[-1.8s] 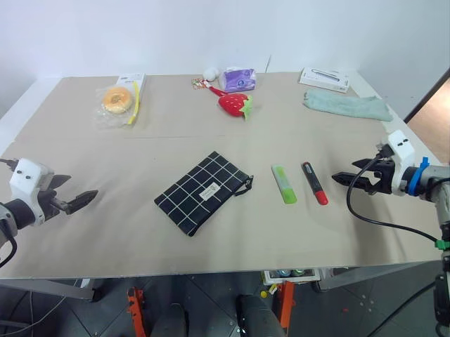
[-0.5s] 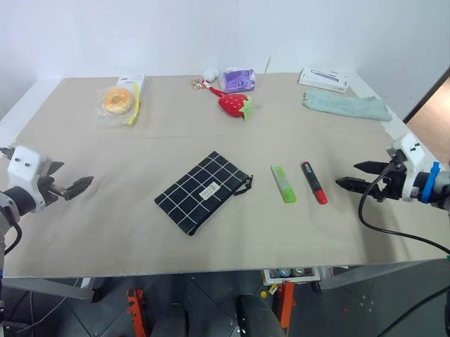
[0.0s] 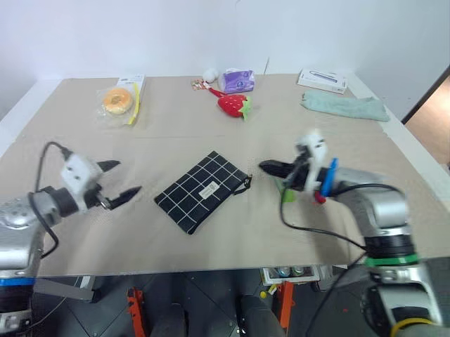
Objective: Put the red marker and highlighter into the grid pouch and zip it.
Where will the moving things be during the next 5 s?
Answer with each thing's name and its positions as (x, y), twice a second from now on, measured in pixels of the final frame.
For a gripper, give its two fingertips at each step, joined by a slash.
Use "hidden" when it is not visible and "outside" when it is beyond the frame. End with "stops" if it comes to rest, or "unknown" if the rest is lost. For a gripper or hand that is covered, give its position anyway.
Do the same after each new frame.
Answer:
left gripper: (120, 162)/(141, 187) (160, 183)/(167, 211) (186, 196)/(181, 225) (197, 199)/(194, 223) (203, 206)/(201, 217) (203, 209)/(201, 214) (202, 209)/(200, 213) (202, 209)/(200, 213) (202, 209)/(200, 213) (206, 207)/(204, 211) (207, 205)/(205, 209)
right gripper: (261, 163)/(259, 166) (240, 173)/(238, 179) (229, 178)/(226, 186) (228, 179)/(225, 187) (228, 180)/(224, 187) (247, 169)/(235, 180) (252, 172)/(238, 183) (243, 183)/(235, 189) (233, 190)/(231, 194) (233, 197)/(231, 201) (219, 212)/(217, 216)

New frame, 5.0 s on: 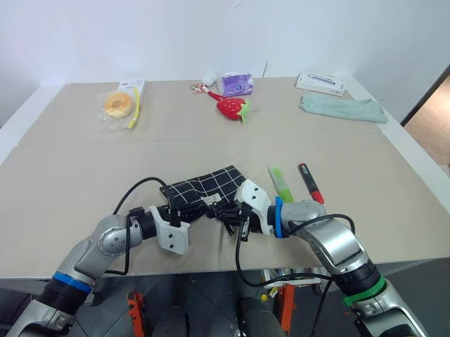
black grid pouch: (205, 192) (208, 190) (208, 191) (206, 194) (205, 192) (204, 187) (207, 185) (217, 178) (223, 173) stops
red and black marker: (314, 183) (314, 183) (314, 183) (314, 183) (314, 183) (314, 183) (314, 183) (314, 183) (314, 183) (313, 165) (311, 143)
left gripper: (207, 205)/(205, 209) (207, 205)/(206, 209) (207, 204)/(206, 208) (207, 201)/(206, 205) (208, 200)/(206, 204) (208, 200)/(207, 204) (209, 199)/(207, 203) (209, 181)/(209, 185) (209, 167)/(210, 172) (209, 164)/(210, 170) (208, 163)/(210, 169)
right gripper: (219, 212)/(217, 216) (225, 207)/(224, 211) (227, 211)/(225, 215) (221, 216)/(219, 220) (220, 212)/(218, 216) (219, 204)/(218, 209) (218, 200)/(216, 204) (268, 166)/(253, 180) (320, 176)/(301, 186) (329, 164)/(315, 174) (327, 144)/(321, 156)

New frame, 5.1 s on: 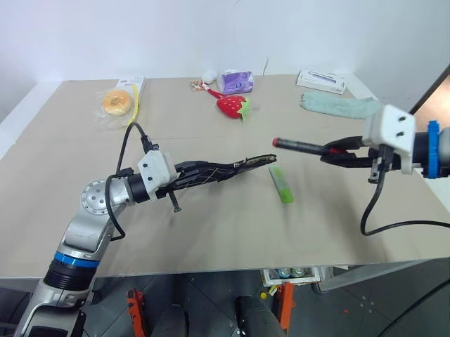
black grid pouch: (223, 172) (223, 172) (222, 171) (223, 172) (223, 172) (221, 172) (218, 168) (213, 163) (210, 154) (214, 142) (217, 167)
red and black marker: (310, 148) (301, 155) (293, 162) (291, 164) (271, 166) (241, 168) (225, 166) (223, 163) (222, 157) (218, 155) hidden
right gripper: (324, 146)/(320, 159) (314, 151)/(311, 164) (304, 157)/(303, 169) (302, 158)/(301, 170) (285, 161)/(283, 173) (255, 164)/(253, 176) (238, 162)/(235, 174) (234, 159)/(231, 169) (236, 153)/(233, 165) (230, 152)/(228, 164) (233, 136)/(237, 171)

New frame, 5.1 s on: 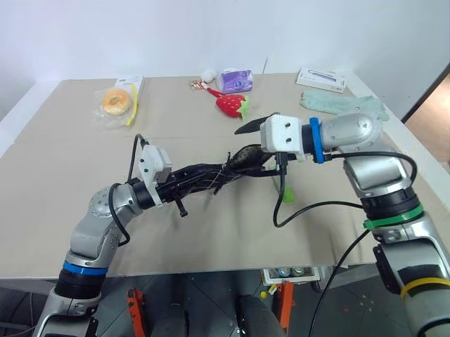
black grid pouch: (218, 174) (211, 168) (212, 168) (212, 168) (214, 168) (215, 169) (216, 168) (216, 168) (215, 169) (215, 168) (219, 167)
green highlighter: (283, 184) (283, 184) (282, 183) (279, 182) (285, 147) (272, 144) (254, 148) hidden hidden hidden hidden
left gripper: (206, 166)/(209, 171) (198, 161)/(201, 166) (198, 161)/(201, 165) (198, 161)/(201, 165) (203, 160)/(206, 164) stops
right gripper: (234, 133)/(239, 173) (290, 137)/(271, 159) (289, 171)/(270, 184) (286, 186)/(273, 193) (298, 142)/(293, 158) (281, 134)/(283, 149) (259, 137)/(262, 152) (246, 123)/(251, 158) (219, 143)/(225, 172) (226, 145)/(225, 152) (270, 124)/(269, 128)

